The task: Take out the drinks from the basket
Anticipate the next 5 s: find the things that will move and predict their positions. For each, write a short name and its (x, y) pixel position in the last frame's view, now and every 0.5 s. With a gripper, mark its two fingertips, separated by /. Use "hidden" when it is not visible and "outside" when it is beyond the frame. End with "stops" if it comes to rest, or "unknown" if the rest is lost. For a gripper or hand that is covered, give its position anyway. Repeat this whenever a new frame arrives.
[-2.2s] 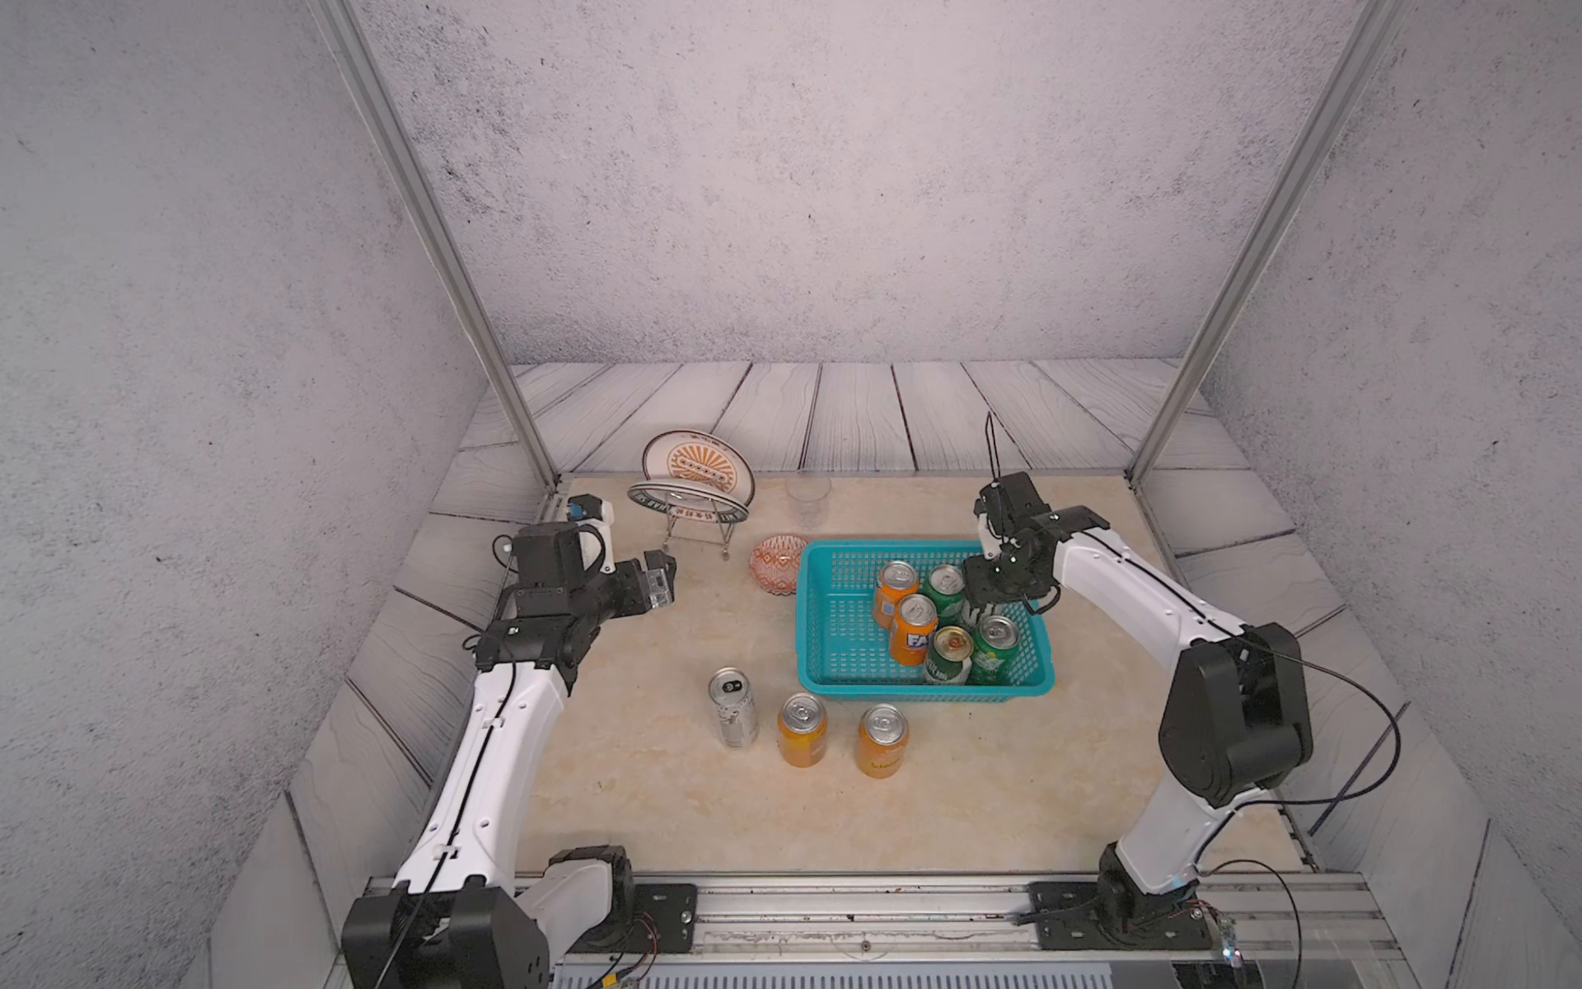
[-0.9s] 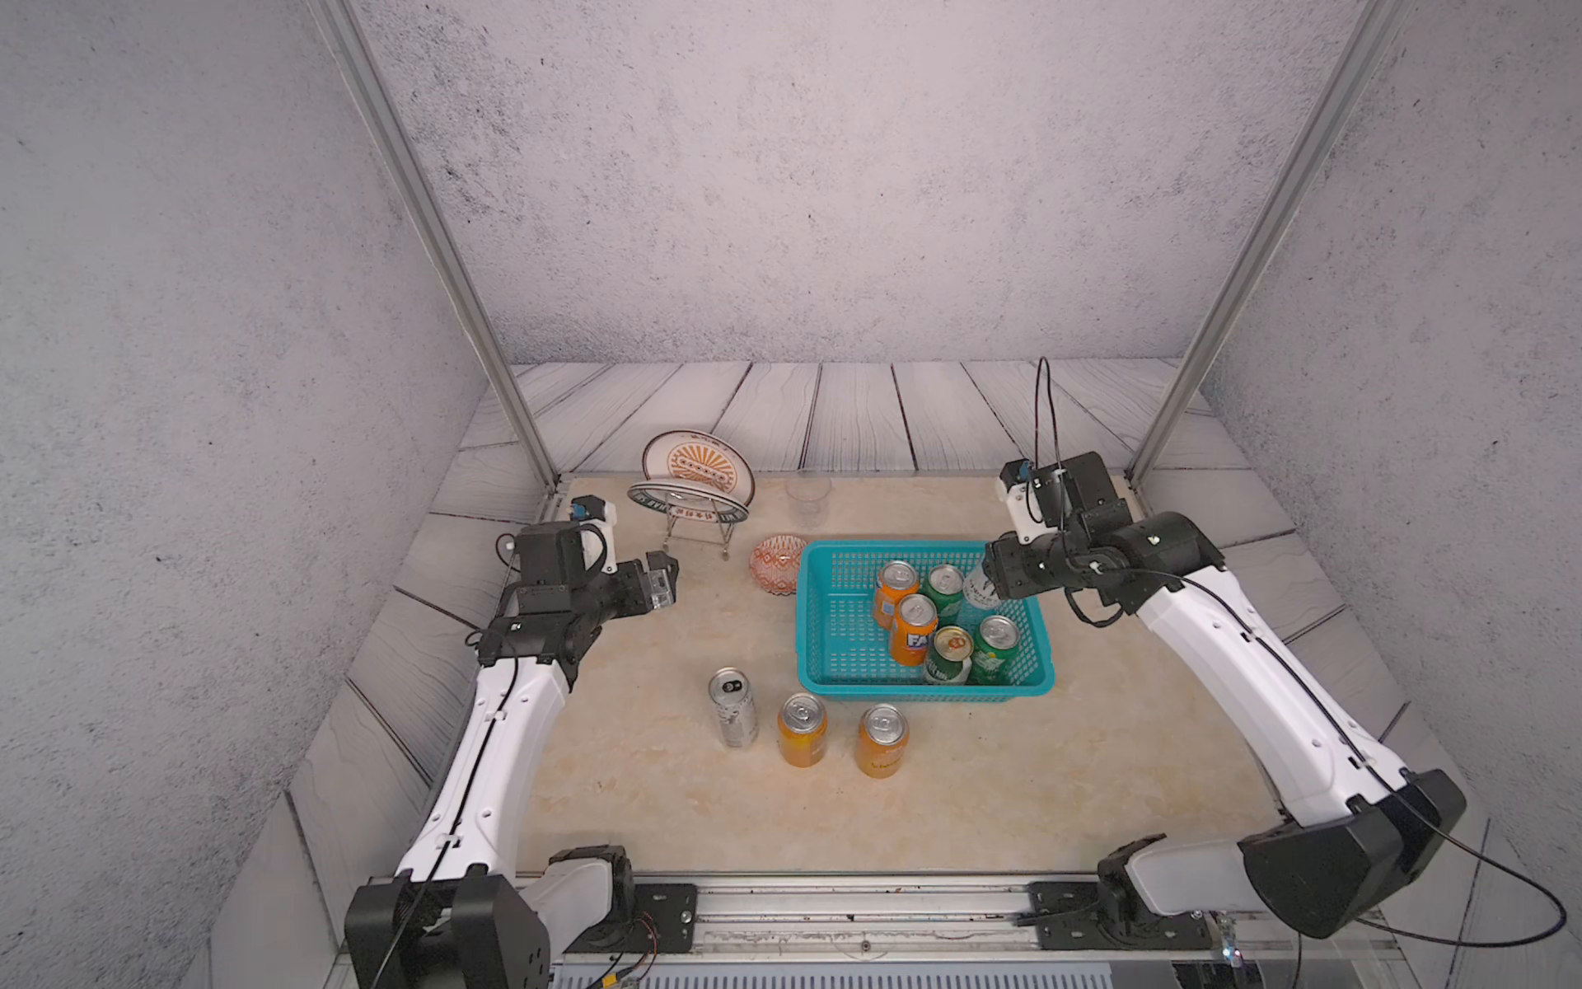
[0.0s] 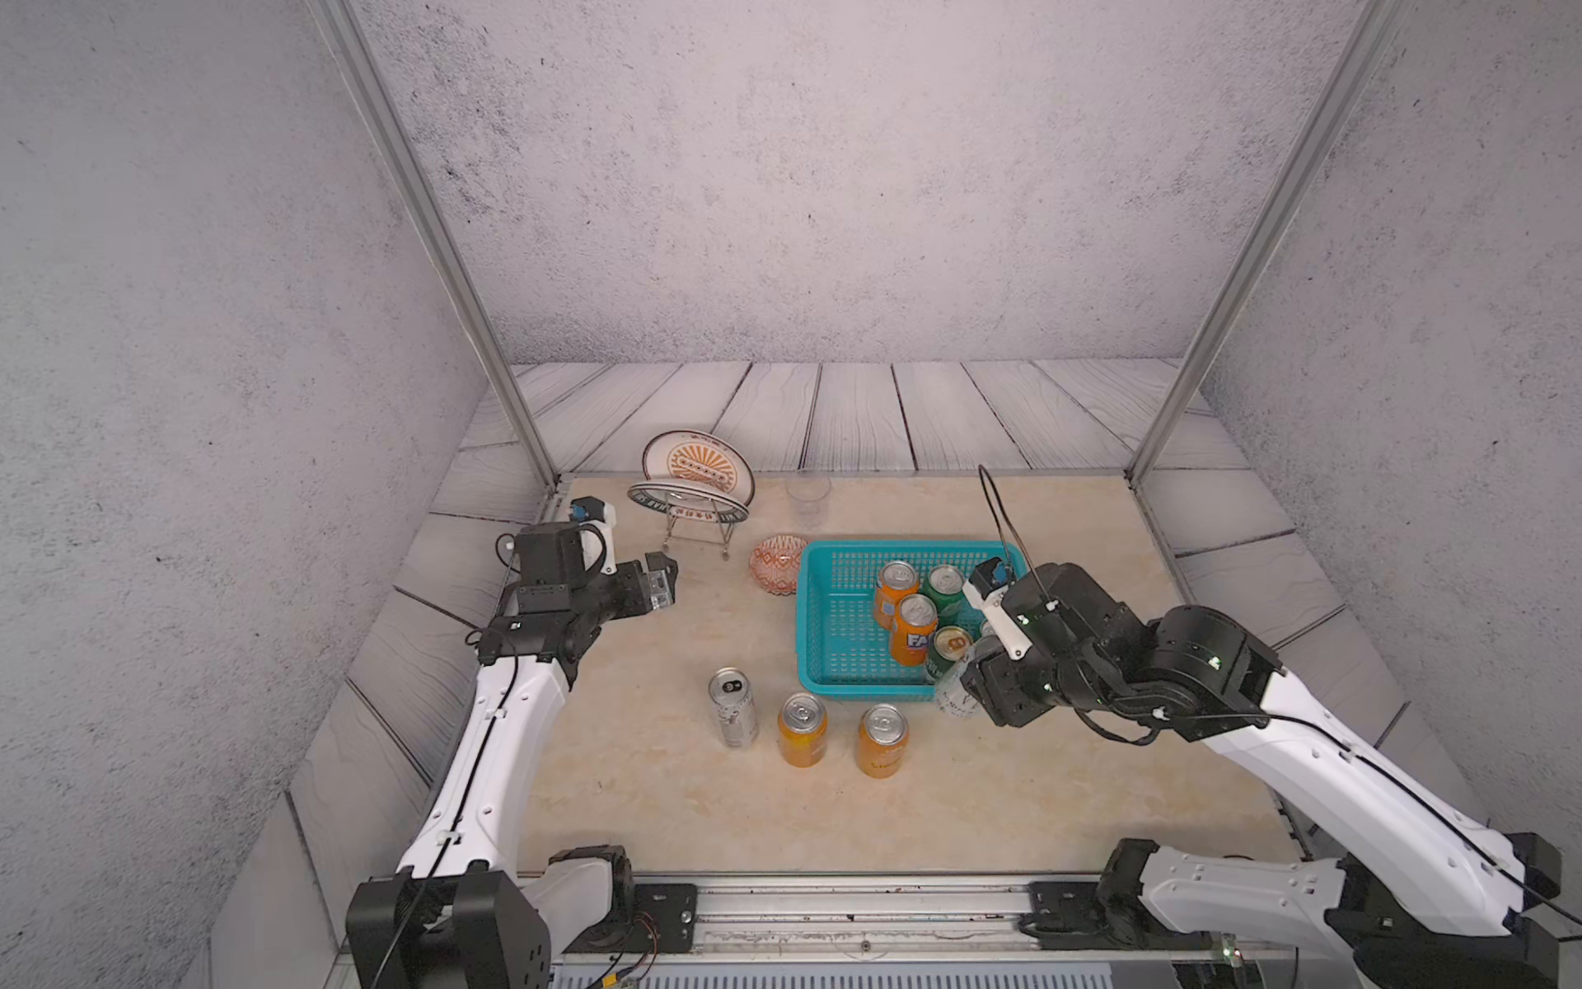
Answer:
tall silver can: (966, 685) (963, 713) (957, 726) stops
robot's right gripper: (967, 680)/(1009, 658) (958, 716)/(1000, 700) (950, 720)/(992, 705) (938, 721)/(978, 707) (935, 727)/(976, 713) (935, 729)/(980, 714) (928, 709)/(986, 689) (953, 642)/(1024, 620) (965, 614)/(1030, 596) (987, 630)/(1041, 618) (981, 649)/(1032, 638)

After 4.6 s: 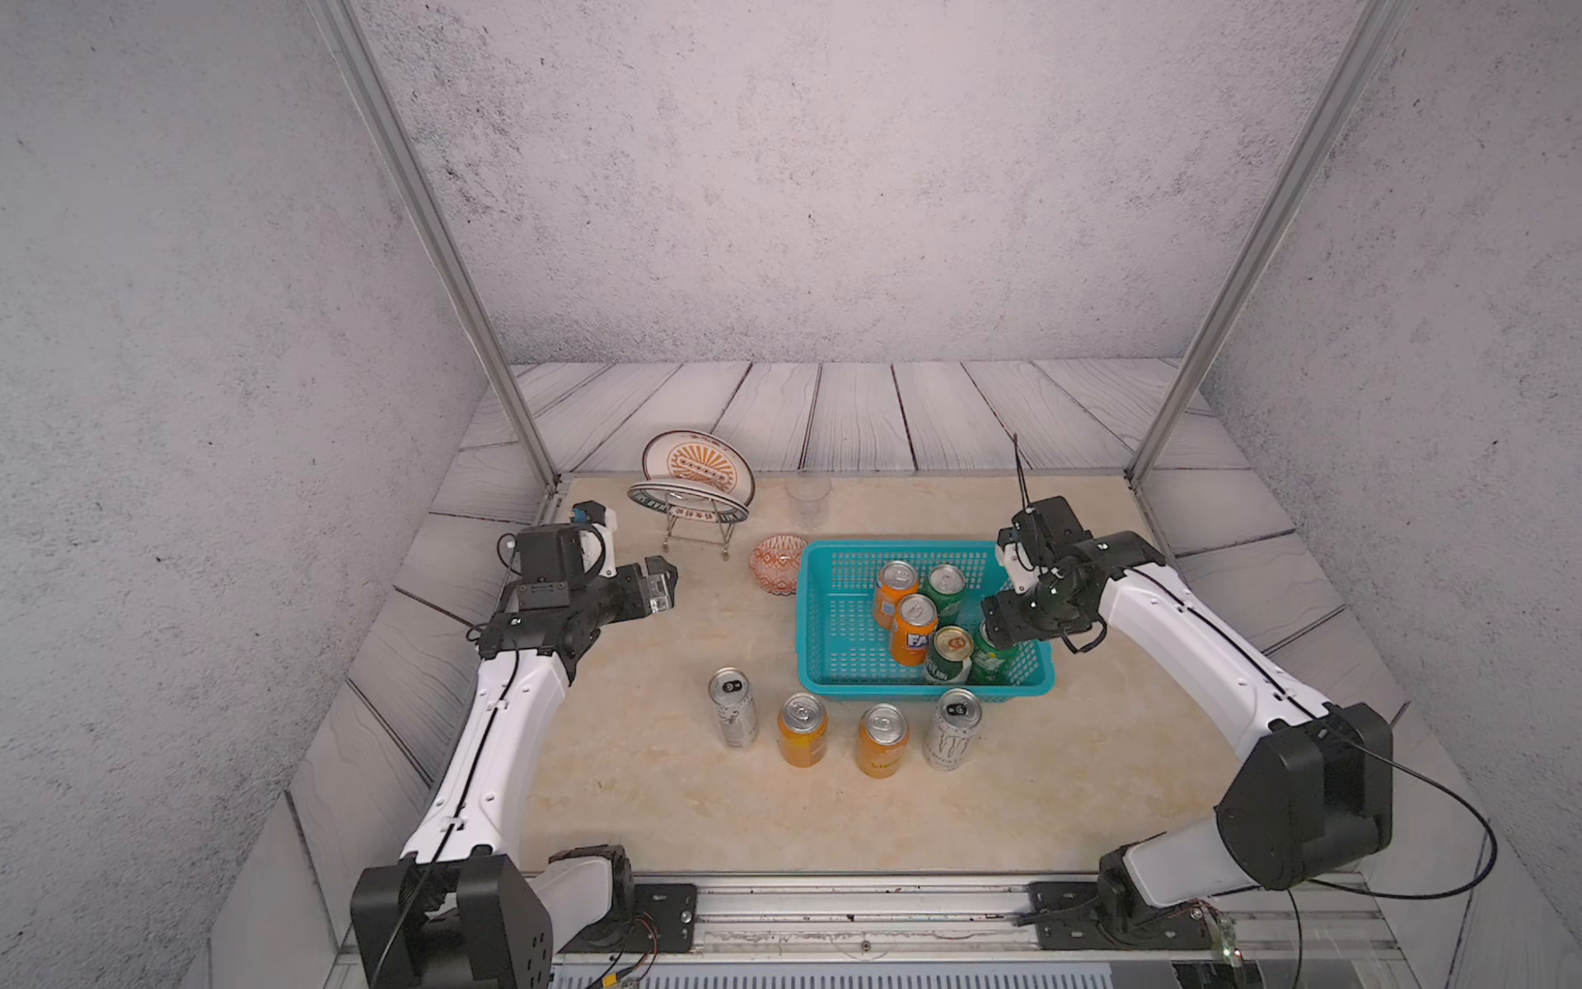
green soda can: (994, 648) (994, 648) (996, 647) (998, 646) (1007, 639) (1019, 640) (1023, 674) (1023, 704) (1023, 734) stops
robot's right gripper: (988, 635)/(1042, 625) (979, 652)/(1029, 640) (969, 656)/(1016, 642) (975, 658)/(1015, 646) (992, 638)/(1035, 626) (1007, 639)/(1054, 627) (1011, 680)/(1059, 668) (1008, 715)/(1056, 704) (1008, 732)/(1057, 725) (1000, 733)/(1049, 728) (994, 735)/(1042, 731)

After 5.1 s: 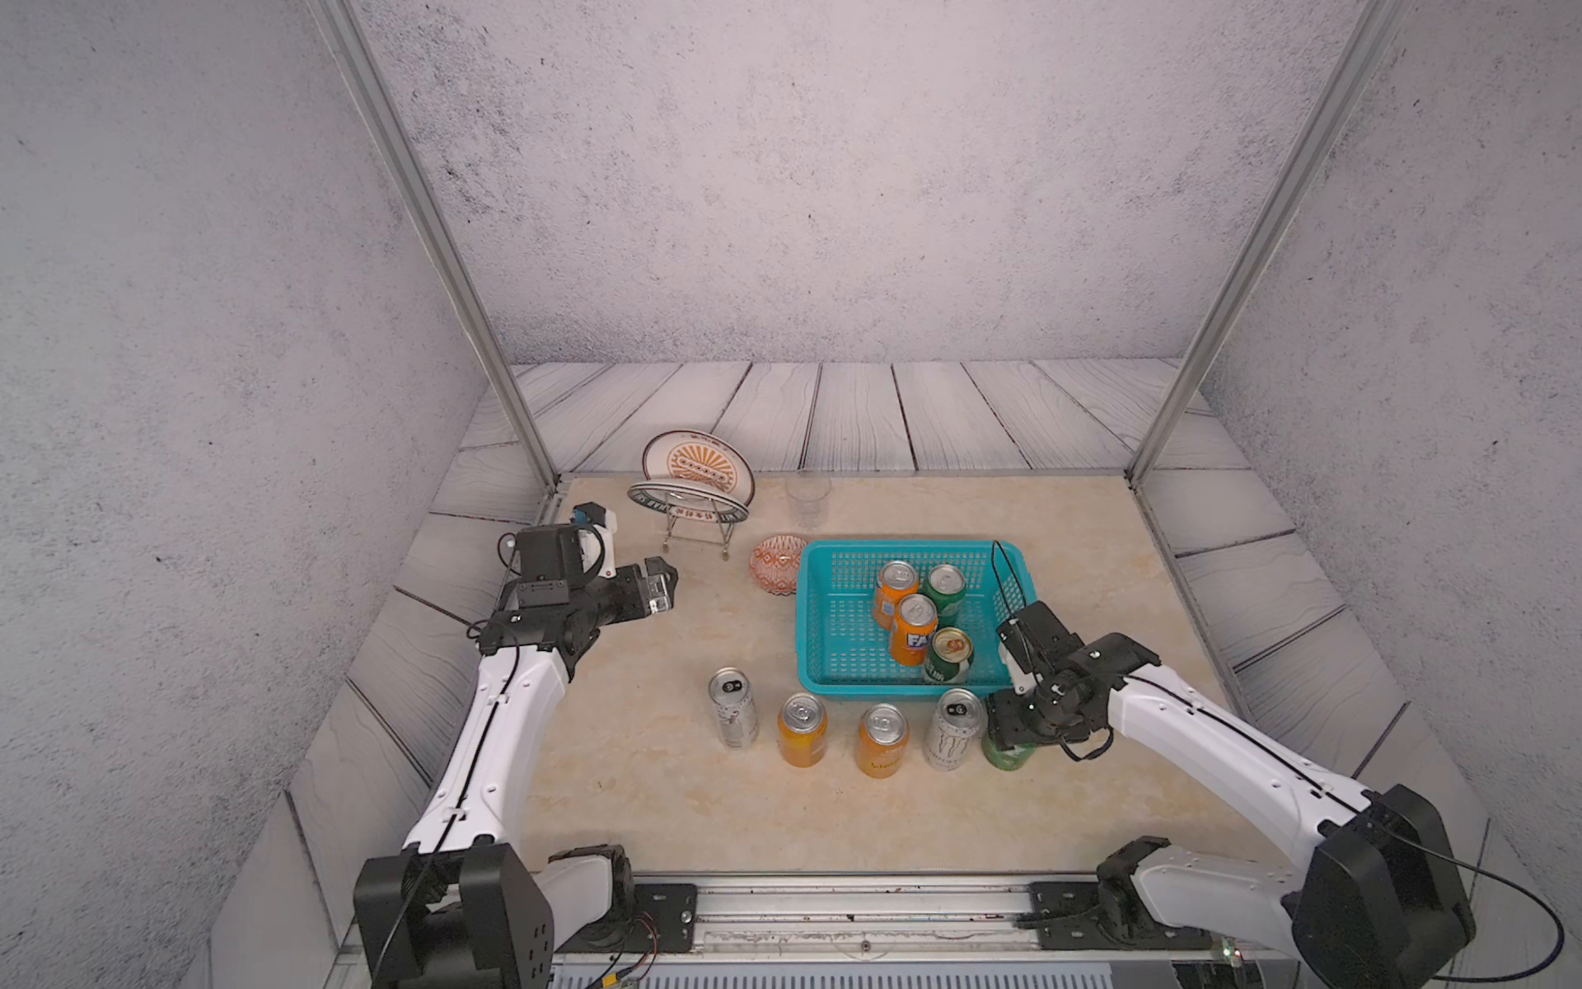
robot's left gripper: (617, 586)/(675, 574) (617, 586)/(675, 574) (618, 586)/(676, 573) (619, 581)/(677, 570) (622, 582)/(679, 571) (628, 579)/(687, 568) (712, 551)/(777, 557) (816, 560)/(880, 584) (914, 593)/(974, 632) (926, 624)/(985, 661) (930, 640)/(984, 671)
robot's right gripper: (993, 734)/(1041, 730) (993, 733)/(1041, 729) (992, 727)/(1050, 723) (994, 674)/(1066, 666) (1005, 636)/(1077, 629) (1018, 620)/(1087, 617) (1039, 623)/(1110, 624) (1050, 621)/(1121, 625) (1060, 621)/(1131, 629) stops

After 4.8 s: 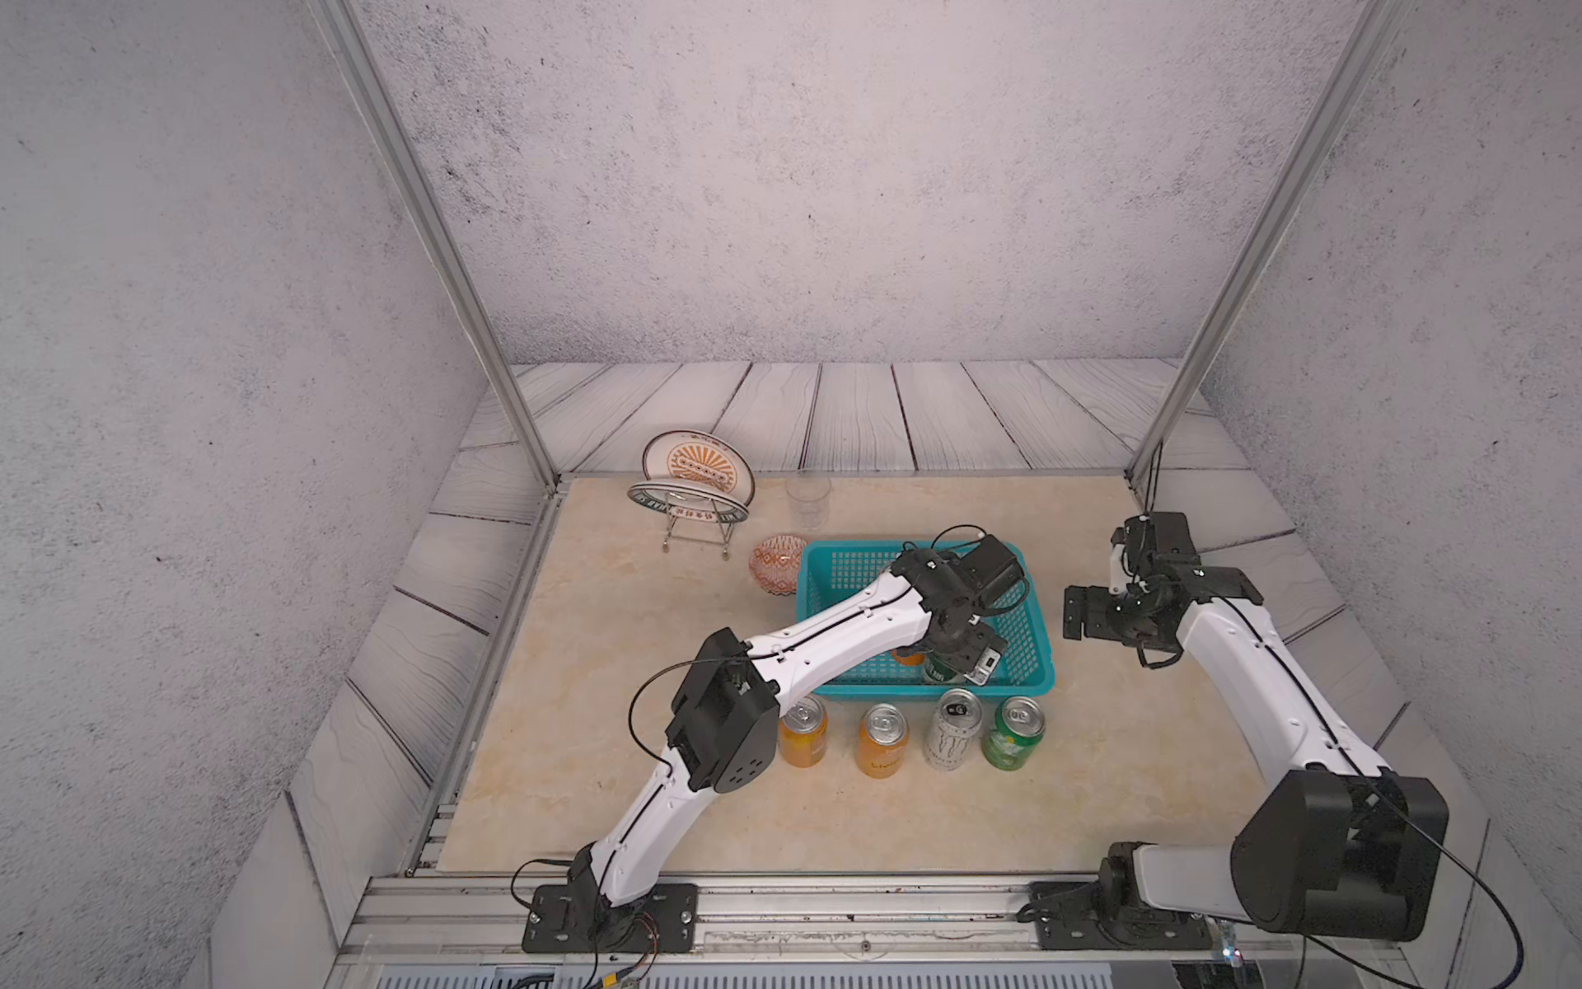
green and white can with gold top: (947, 655) (947, 655) (946, 655) (941, 632) hidden hidden (747, 719) (755, 748) (759, 761) (762, 770) (764, 774)
robot's left gripper: (928, 636)/(983, 668) (934, 641)/(982, 669) (934, 641)/(974, 666) (932, 606)/(976, 631) (905, 579)/(953, 606) (808, 617)/(858, 645) (738, 681)/(789, 706) (737, 720)/(785, 742) (741, 741)/(789, 760) (741, 759)/(788, 775) (741, 755)/(793, 774)

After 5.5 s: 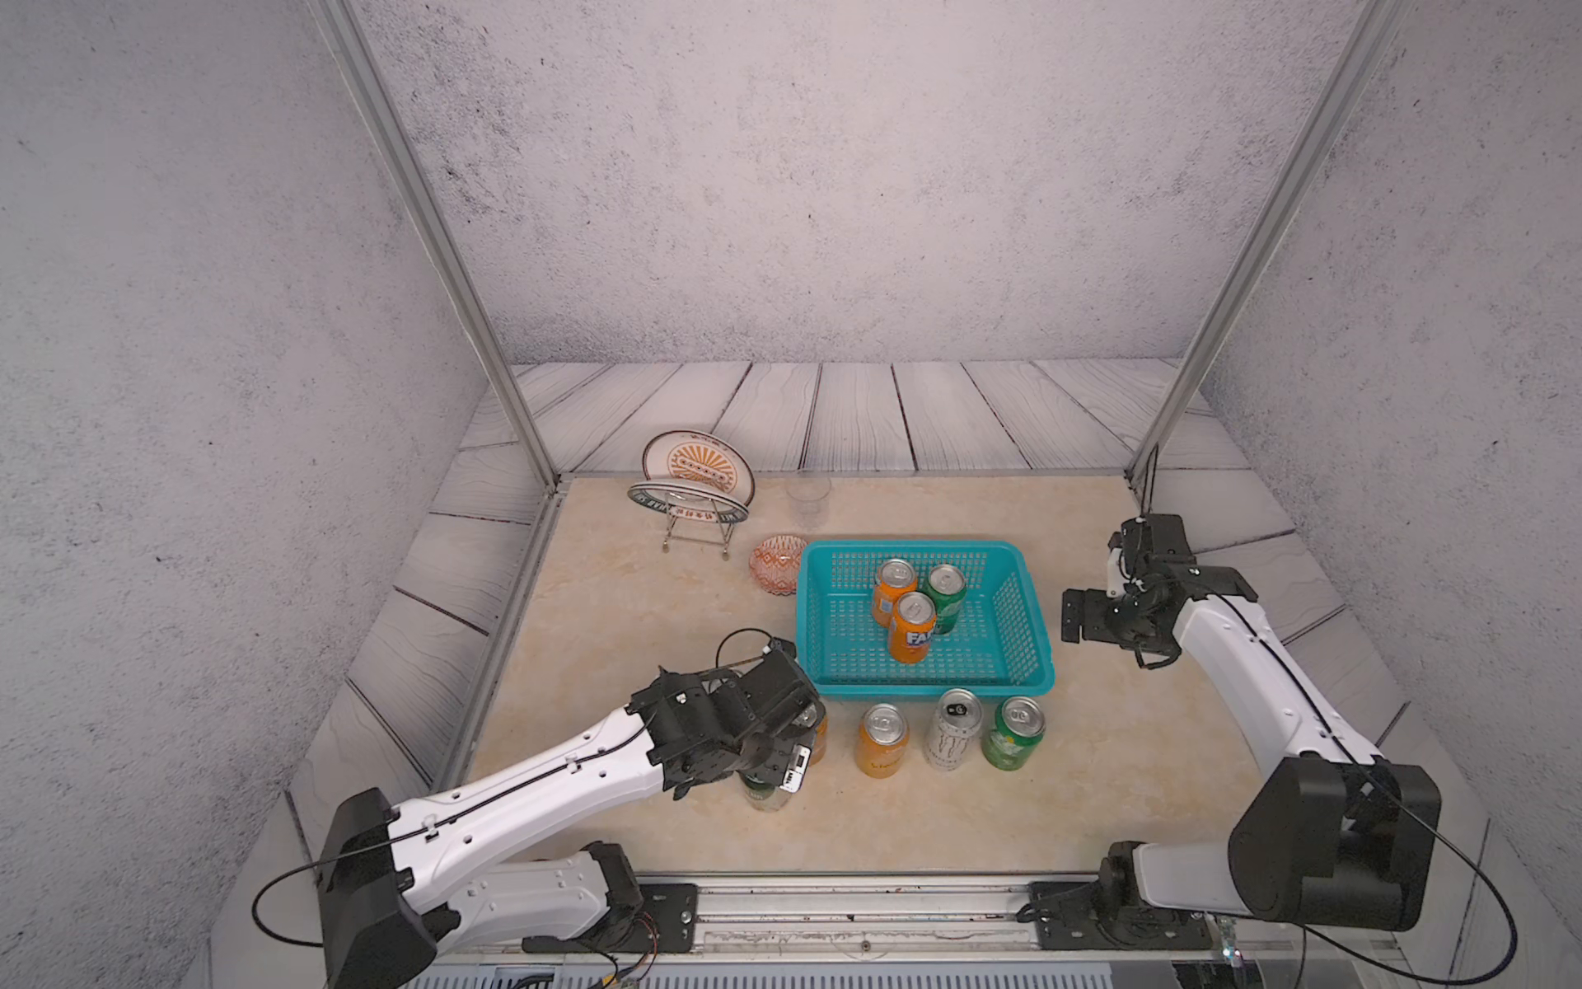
orange Fanta can: (912, 630) (912, 630) (912, 630) (912, 630) (912, 630) (912, 630) (912, 630) (906, 632) (895, 621) (864, 635) (836, 674)
robot's left gripper: (743, 734)/(802, 755) (760, 665)/(829, 696) (816, 620)/(880, 653) (872, 601)/(931, 631) (886, 605)/(945, 631) (889, 615)/(940, 638) (895, 614)/(935, 631) (889, 619)/(931, 637) (878, 598)/(923, 617) (847, 603)/(895, 623) (801, 645)/(849, 667)

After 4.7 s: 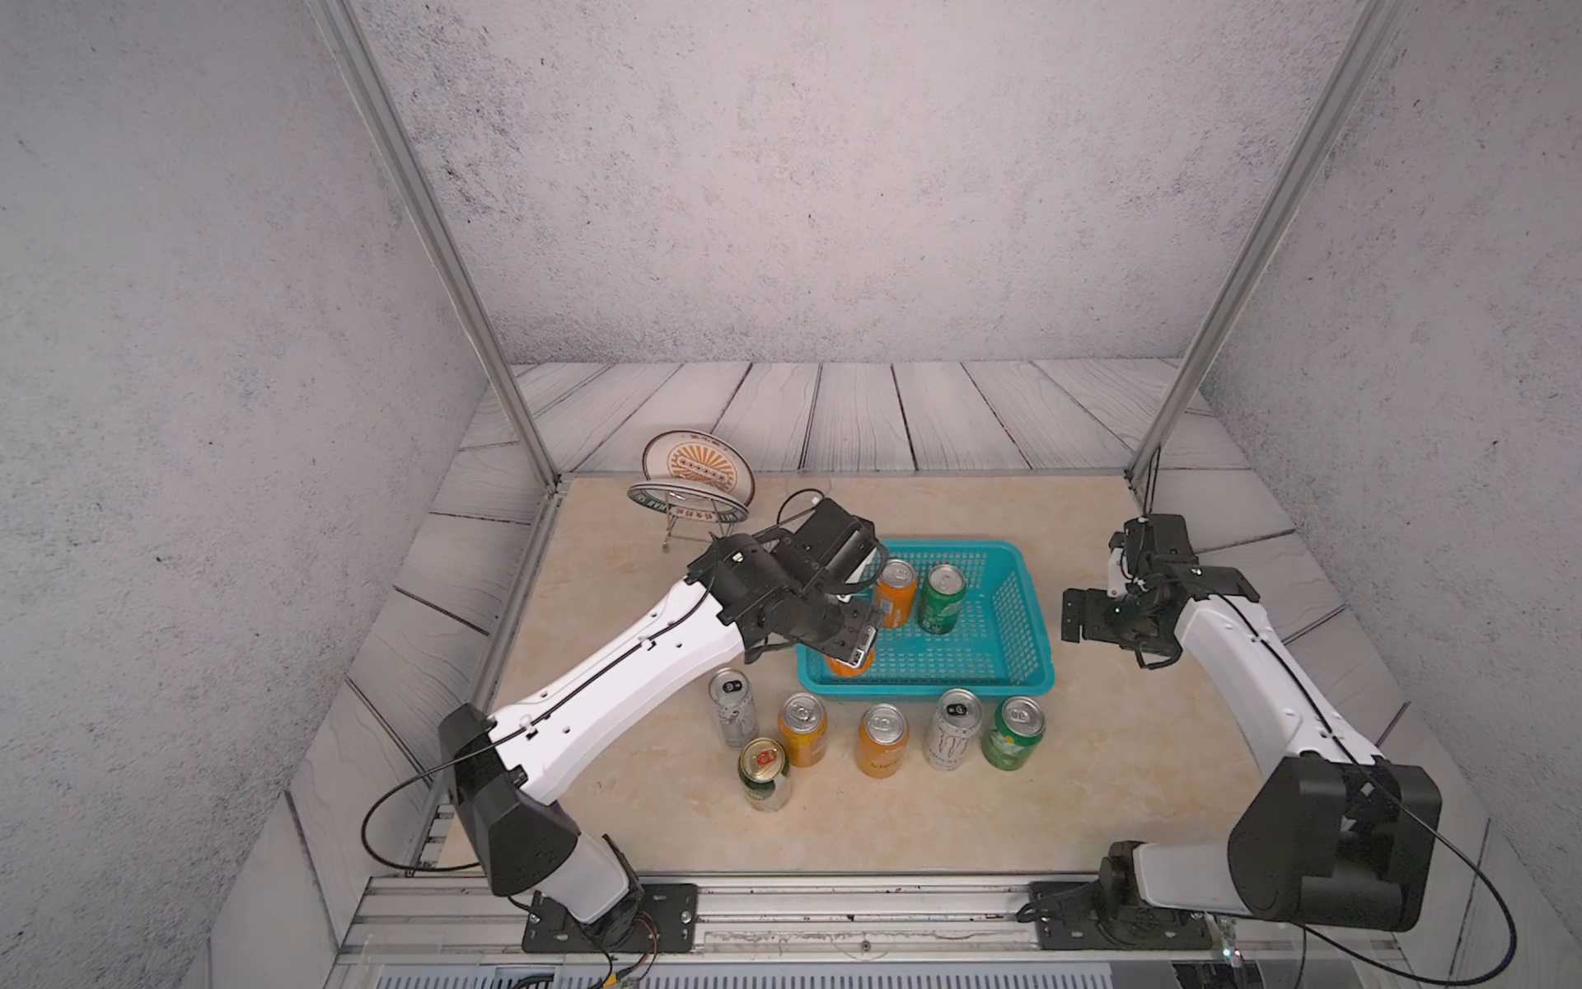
orange Fanta can: (850, 643) (826, 695) (831, 749) (838, 769) stops
robot's left gripper: (823, 618)/(871, 639) (804, 670)/(852, 695) (813, 721)/(859, 750) (818, 743)/(864, 772) (825, 755)/(869, 784) (819, 761)/(863, 790) (820, 760)/(865, 789) (819, 755)/(870, 786) (811, 735)/(865, 769) (792, 698)/(855, 740) (764, 642)/(831, 683)

